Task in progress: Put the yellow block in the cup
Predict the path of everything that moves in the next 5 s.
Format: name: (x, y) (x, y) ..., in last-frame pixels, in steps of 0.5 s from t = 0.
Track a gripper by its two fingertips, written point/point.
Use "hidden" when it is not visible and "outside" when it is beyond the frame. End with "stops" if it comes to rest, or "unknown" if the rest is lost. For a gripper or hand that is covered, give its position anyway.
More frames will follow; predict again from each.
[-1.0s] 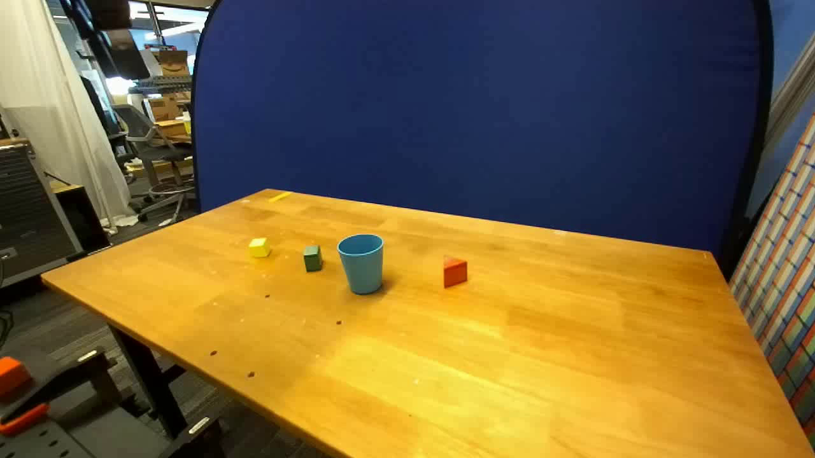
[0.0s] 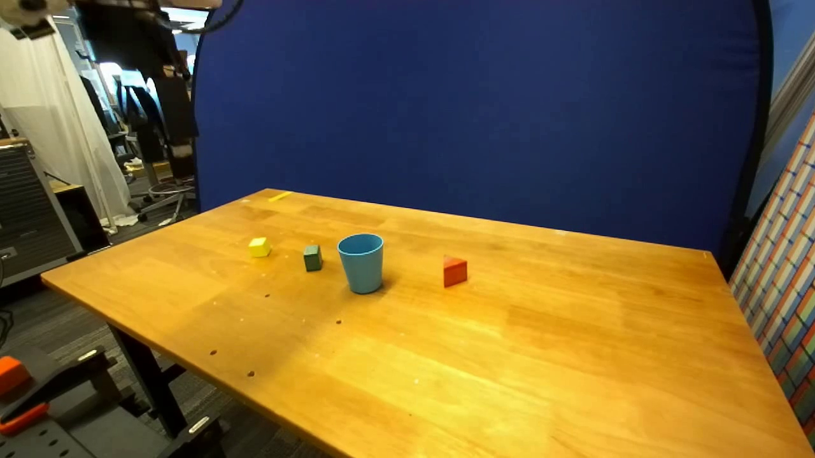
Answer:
yellow block: (260, 247) (260, 247) (260, 247) (260, 247) (260, 247) (260, 247) (259, 247) (259, 248) (279, 231) (320, 200) (337, 211)
gripper: (185, 174)/(157, 161) (209, 241)/(172, 228) (248, 263)/(211, 254) (278, 267)/(243, 263) (285, 259)/(250, 257) (285, 252)/(252, 248) (277, 252)/(247, 247) (273, 254)/(254, 253) (279, 247)/(267, 246) (335, 194)/(325, 196) (348, 226)/(339, 226)

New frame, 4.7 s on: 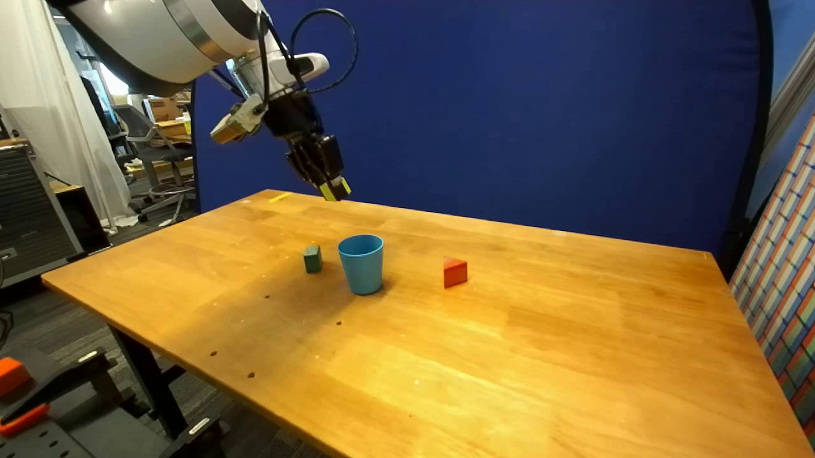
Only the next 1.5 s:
yellow block: (335, 190) (338, 222) (340, 238) (357, 250)
gripper: (342, 198)/(332, 199) (349, 236)/(339, 235) (345, 253)/(335, 251) (352, 247)/(342, 245)

